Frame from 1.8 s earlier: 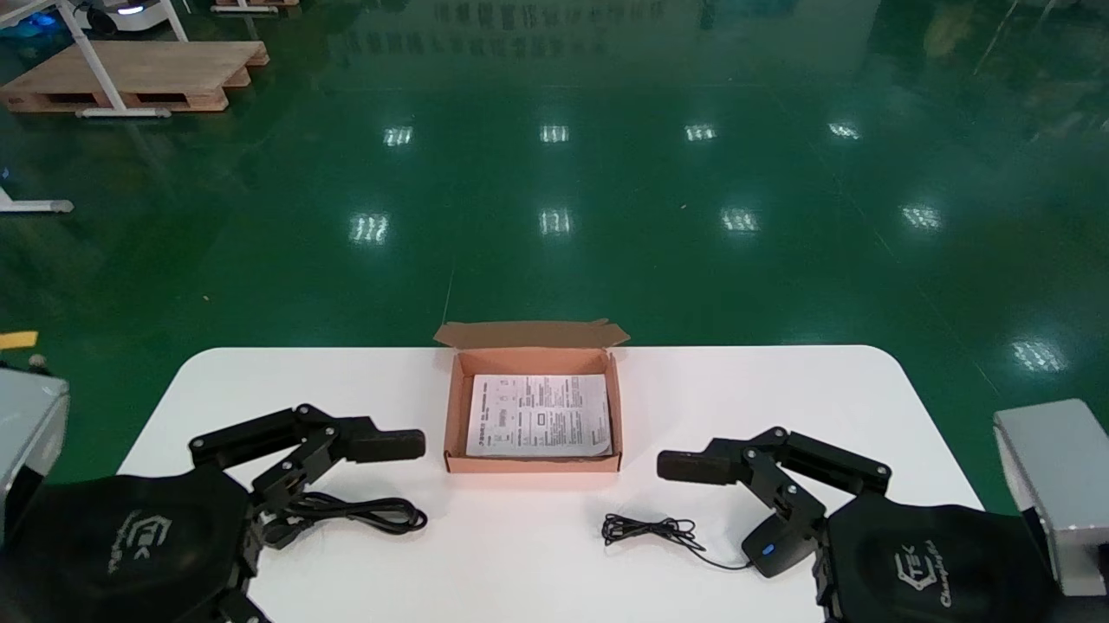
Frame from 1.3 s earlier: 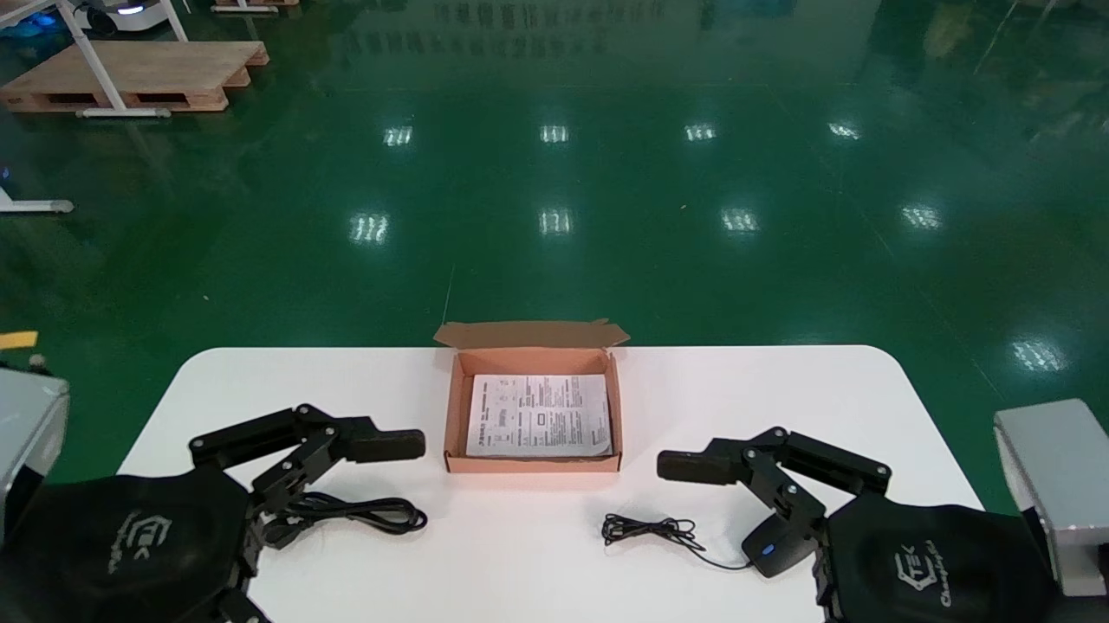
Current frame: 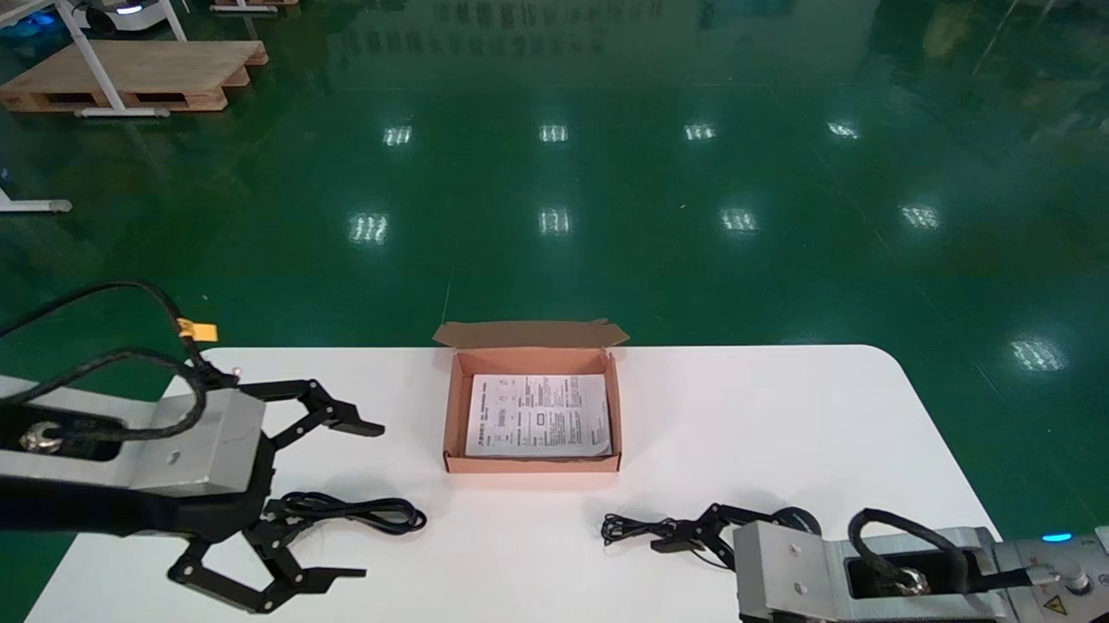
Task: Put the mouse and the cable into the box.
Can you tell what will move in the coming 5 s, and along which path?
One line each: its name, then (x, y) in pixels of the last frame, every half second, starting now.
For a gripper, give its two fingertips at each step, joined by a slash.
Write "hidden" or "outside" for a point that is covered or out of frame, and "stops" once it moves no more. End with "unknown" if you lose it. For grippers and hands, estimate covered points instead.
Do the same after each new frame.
black bundled power cable: (341, 516) (341, 516) (341, 516) (341, 516) (341, 516) (341, 516) (341, 516) (341, 516) (344, 507) (354, 466) (365, 424)
robot's left gripper: (349, 574)/(370, 461) (350, 545)/(373, 456) (362, 514)/(379, 440) (352, 521)/(371, 455) (349, 532)/(365, 468) (349, 543)/(365, 478) (349, 543)/(365, 478) (351, 539)/(366, 481) (356, 529)/(366, 491) (361, 517)/(364, 504) (382, 454)/(384, 446)
robot's right gripper: outside/(667, 567) outside/(658, 541) (642, 582)/(657, 509) (650, 586)/(668, 518) (642, 570)/(661, 504) (639, 561)/(656, 499) (645, 561)/(661, 500) (644, 558)/(659, 503) (643, 548)/(653, 513) (645, 535)/(648, 524) (675, 493)/(677, 487)

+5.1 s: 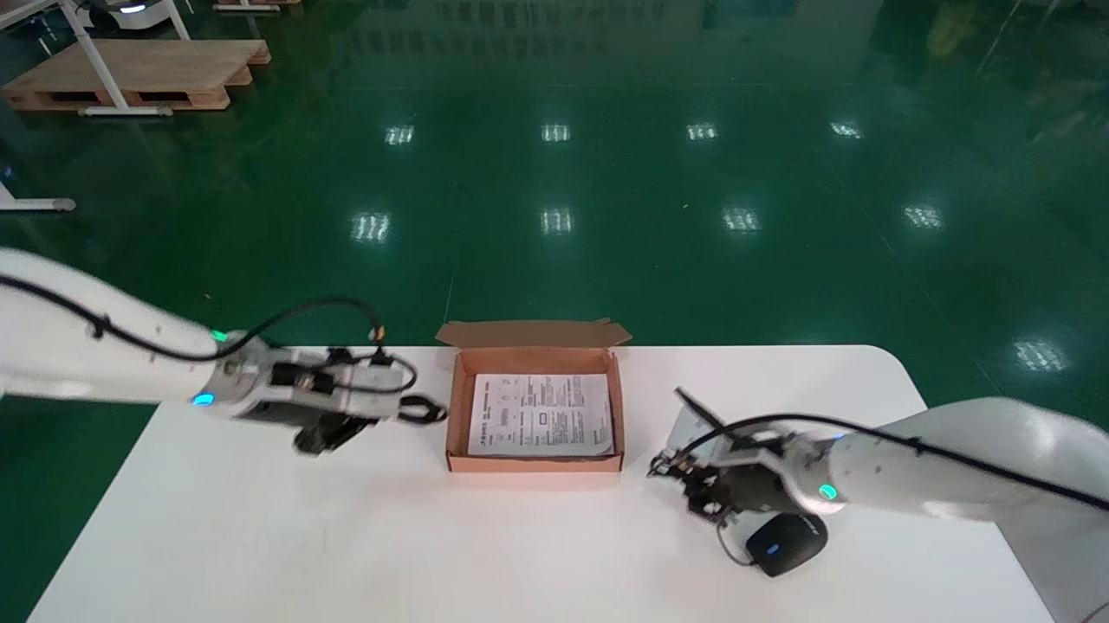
black bundled power cable: (367, 415) (463, 387) (523, 375) (533, 391) (542, 413) (548, 431) stops
black wired mouse: (785, 542) (749, 483) (780, 448) (813, 451) (765, 439) (695, 416) (687, 418) (543, 429) (522, 438) (514, 440) (511, 440)
robot's left gripper: (400, 427)/(402, 419) (520, 368)/(521, 361) (512, 372)/(514, 365) (535, 393)/(538, 387) (536, 403)/(540, 395) (515, 385)/(523, 364) (385, 319)/(387, 270) (362, 326)/(363, 264) (360, 327)/(360, 264) (360, 331)/(360, 267) (374, 409)/(367, 346)
robot's right gripper: (691, 466)/(693, 460) (740, 346)/(743, 340) (741, 345)/(744, 338) (740, 344)/(743, 338) (739, 343)/(742, 337) (739, 347)/(741, 341) (668, 308)/(669, 301) (532, 328)/(532, 321) (545, 382)/(546, 376) (546, 388)/(548, 377) (541, 443)/(554, 410)

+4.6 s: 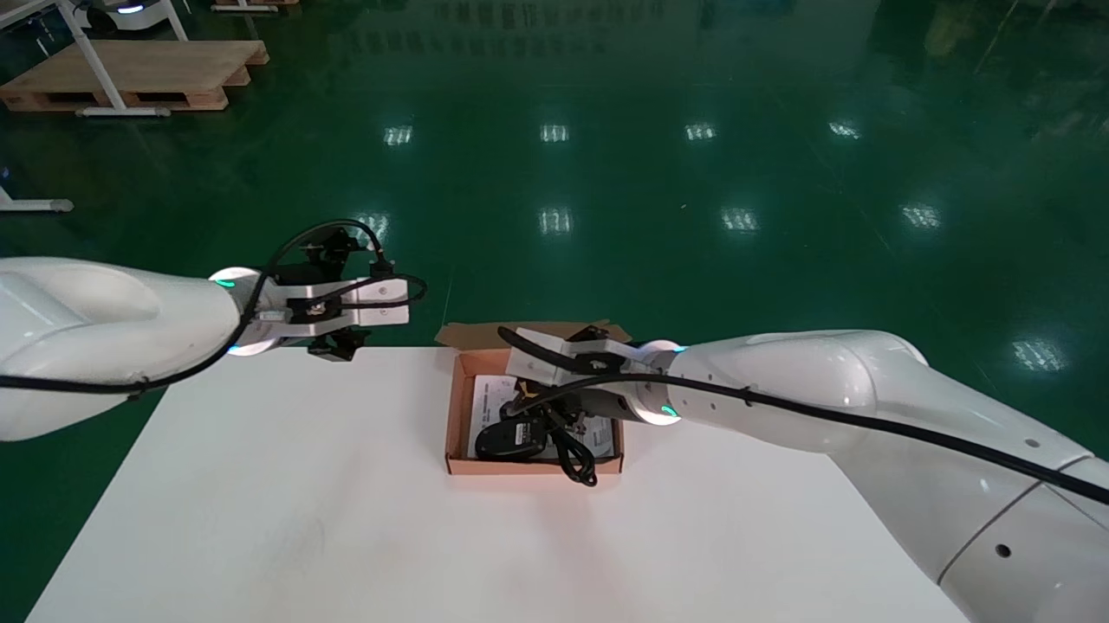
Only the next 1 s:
robot's left gripper: (361, 338)/(359, 274) (382, 432)/(372, 367) (427, 518)/(411, 448)
robot's right gripper: (545, 393)/(549, 379) (540, 457)/(555, 419) (539, 504)/(568, 444)

